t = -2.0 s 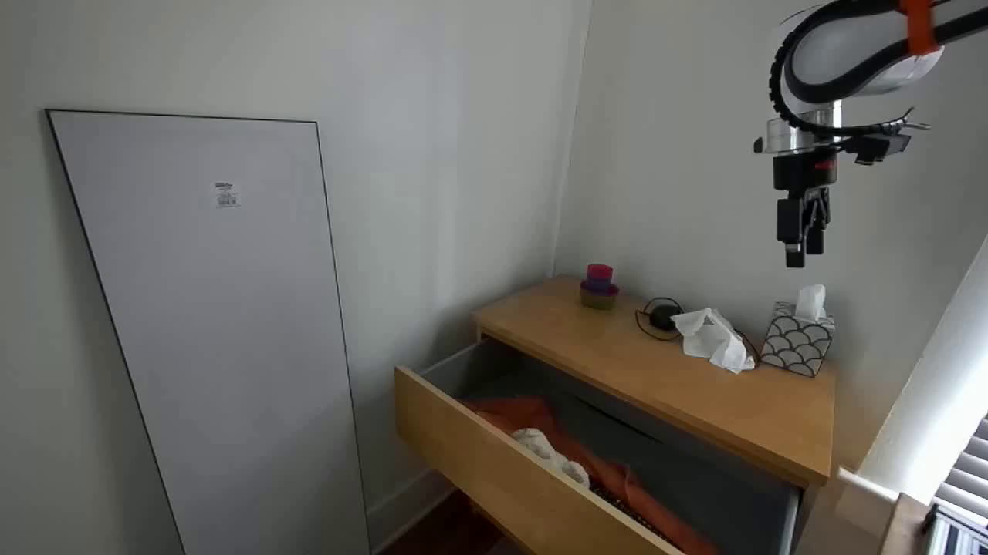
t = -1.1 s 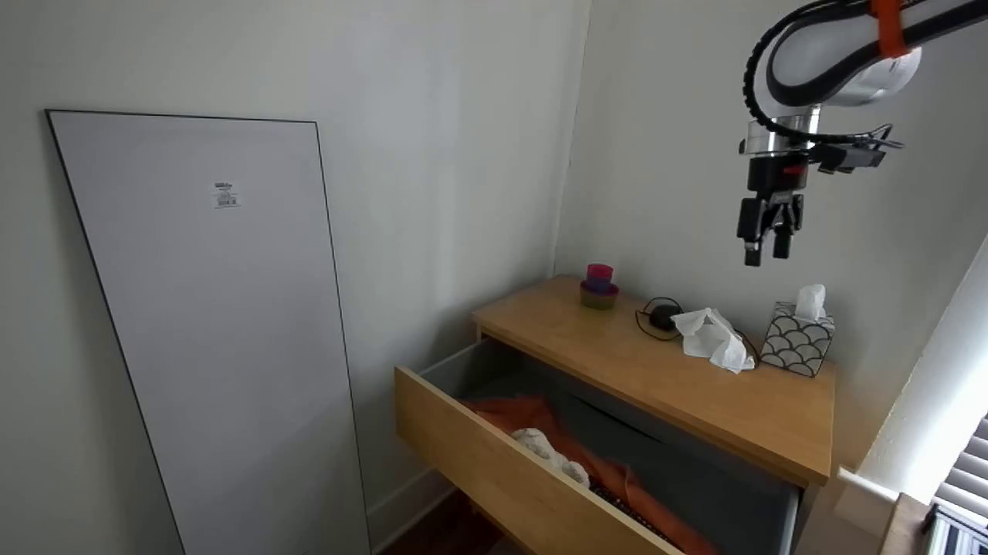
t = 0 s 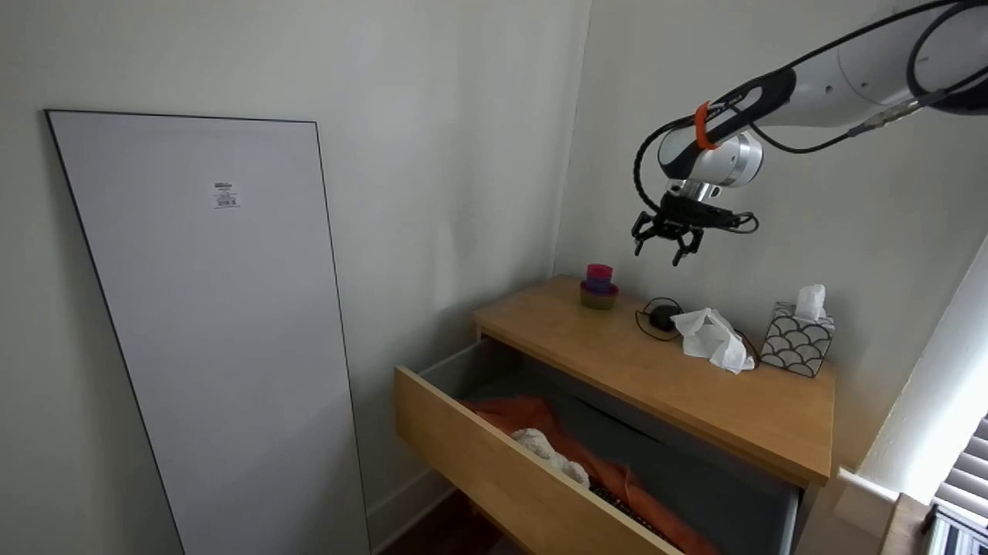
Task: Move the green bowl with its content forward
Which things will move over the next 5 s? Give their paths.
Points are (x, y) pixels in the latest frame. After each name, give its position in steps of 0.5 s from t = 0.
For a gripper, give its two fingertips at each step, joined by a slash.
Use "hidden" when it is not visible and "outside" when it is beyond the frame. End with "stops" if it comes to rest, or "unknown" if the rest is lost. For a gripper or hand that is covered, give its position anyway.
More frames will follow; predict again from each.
gripper: (675, 263)/(639, 255) (668, 267)/(634, 257) (665, 271)/(631, 261) (659, 289)/(627, 279) (651, 297)/(621, 285) (640, 301)/(612, 289) (634, 301)/(607, 289) (627, 304)/(613, 297) (616, 300)/(614, 300) (615, 299)/(613, 299) (619, 280)/(618, 279)

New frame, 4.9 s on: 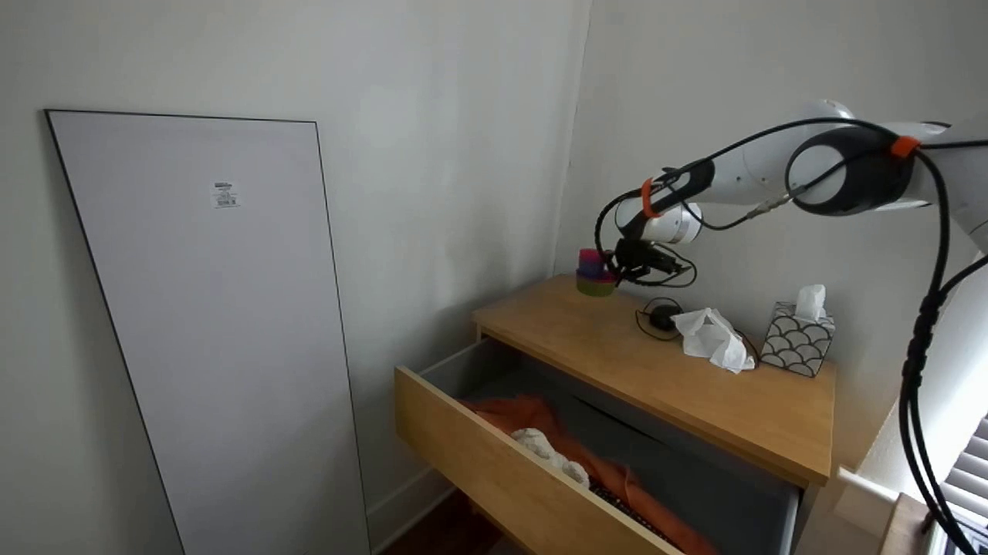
green bowl with pink interior: (596, 282) (628, 278) (668, 299) (680, 306) (678, 321) (689, 348) (700, 368) (707, 382) stops
stacked pink and blue cups: (591, 265) (620, 259) (658, 279) (670, 286) (668, 299) (678, 326) (689, 346) (699, 361) stops
gripper: (617, 285)/(615, 285) (647, 277)/(644, 276) (695, 295)/(693, 294) (702, 302)/(699, 302) (697, 310)/(695, 310) (705, 339)/(704, 340) (716, 363)/(715, 363) (722, 368)/(716, 372) (727, 341)/(714, 351) (740, 321)/(724, 332) (750, 309)/(727, 316)

